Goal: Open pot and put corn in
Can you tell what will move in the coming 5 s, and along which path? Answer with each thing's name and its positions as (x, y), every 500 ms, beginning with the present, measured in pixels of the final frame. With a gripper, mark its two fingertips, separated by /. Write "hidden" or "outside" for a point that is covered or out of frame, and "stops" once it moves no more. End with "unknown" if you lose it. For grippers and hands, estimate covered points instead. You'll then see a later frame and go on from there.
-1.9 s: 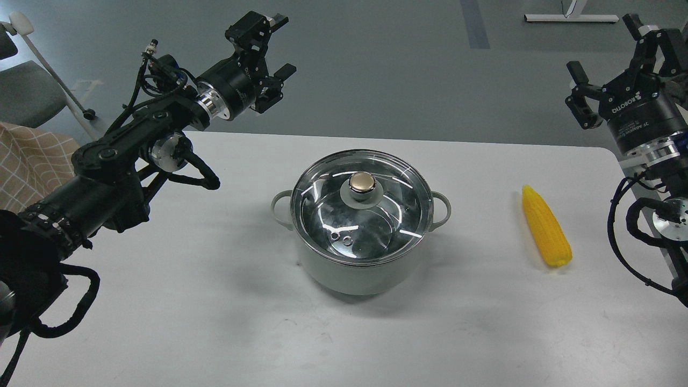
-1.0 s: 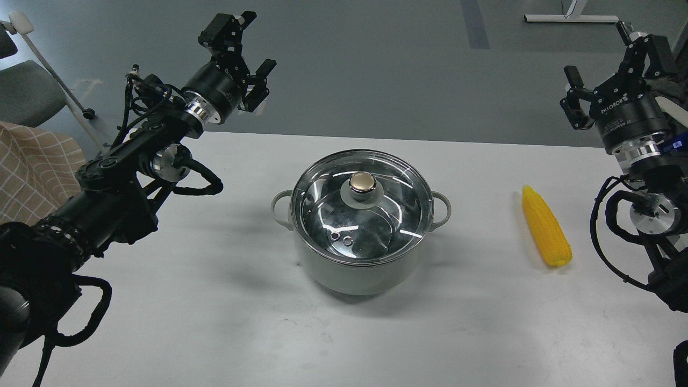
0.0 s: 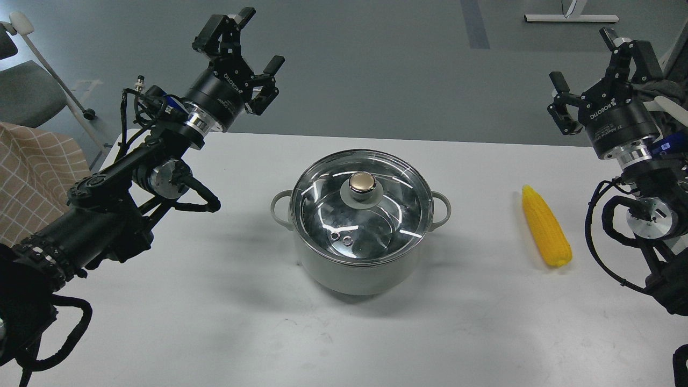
glass pot lid: (362, 205) (362, 205) (362, 205) (362, 205) (362, 205) (362, 205) (362, 205) (362, 205) (360, 203) (339, 165) (262, 164)
robot's left gripper: (247, 12)/(277, 57) (247, 46)/(270, 87) (273, 26)/(279, 66) (370, 111)/(344, 87) (388, 180)/(369, 134) (390, 193)/(371, 152) (383, 200)/(365, 164) (379, 200)/(365, 172) (376, 190)/(371, 180) (358, 148)/(352, 137) (246, 117)/(238, 106)
robot's right gripper: (605, 33)/(556, 74) (604, 36)/(556, 77) (611, 34)/(562, 75) (623, 35)/(574, 77) (621, 43)/(573, 83) (621, 47)/(573, 87) (620, 52)/(572, 92) stops

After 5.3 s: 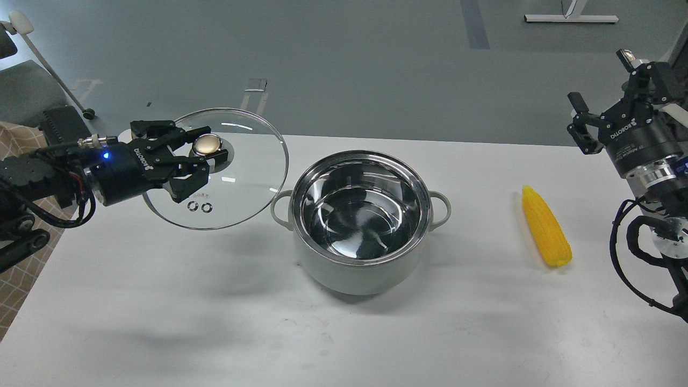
glass pot lid: (214, 168) (187, 190) (172, 210) (176, 222) (177, 231) (179, 235) stops
robot's left gripper: (228, 147)/(219, 136) (184, 173)/(174, 163) (184, 192)/(173, 183) (184, 204)/(171, 194) (186, 214)/(171, 204) (188, 219)/(168, 207) (189, 224)/(162, 208) (152, 143)/(116, 136) (149, 1)/(153, 41) outside/(216, 40) outside/(220, 40)
robot's right gripper: (621, 55)/(574, 94) (621, 56)/(574, 95) (621, 58)/(574, 97) (620, 62)/(573, 101) (620, 63)/(573, 101) (620, 63)/(574, 101) (620, 63)/(574, 101) (624, 62)/(577, 100) (687, 4)/(631, 53) (581, 87)/(596, 108) (556, 178)/(591, 179)

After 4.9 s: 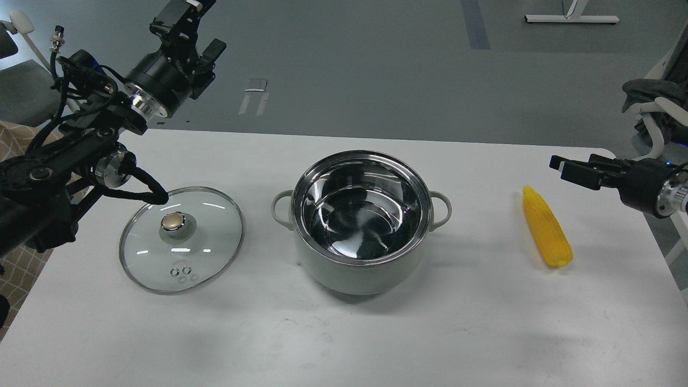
yellow corn cob: (546, 227) (546, 227) (546, 227) (542, 215) (530, 180) (481, 157) (379, 178) (368, 188) (357, 197) (358, 201) (359, 210)
robot's right gripper: (554, 168)/(589, 168) (543, 211)/(579, 208) (528, 227)/(561, 225) (536, 233)/(546, 232) (532, 205)/(536, 204) (484, 144)/(489, 141) (389, 194)/(393, 189) (372, 205)/(377, 198) (363, 215)/(368, 208) (363, 221)/(371, 210) (358, 230)/(375, 207)

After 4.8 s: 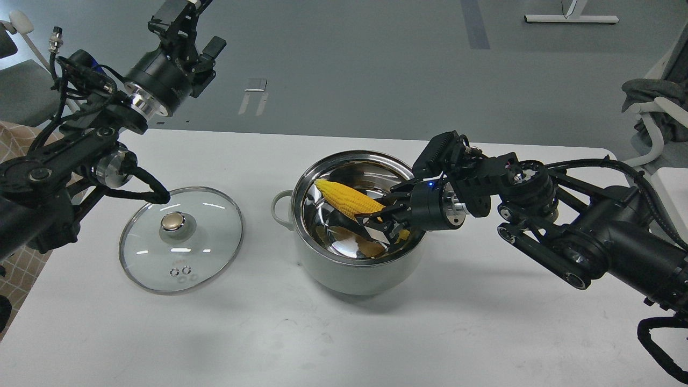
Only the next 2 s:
yellow corn cob: (357, 204) (363, 224) stops
robot's left gripper: outside/(219, 38) outside/(218, 38) outside/(215, 36) outside/(217, 39) (249, 16)/(266, 60)
robot's right gripper: (359, 227)/(373, 209) (356, 230)/(379, 200) (380, 78)/(413, 63) outside outside/(522, 17)

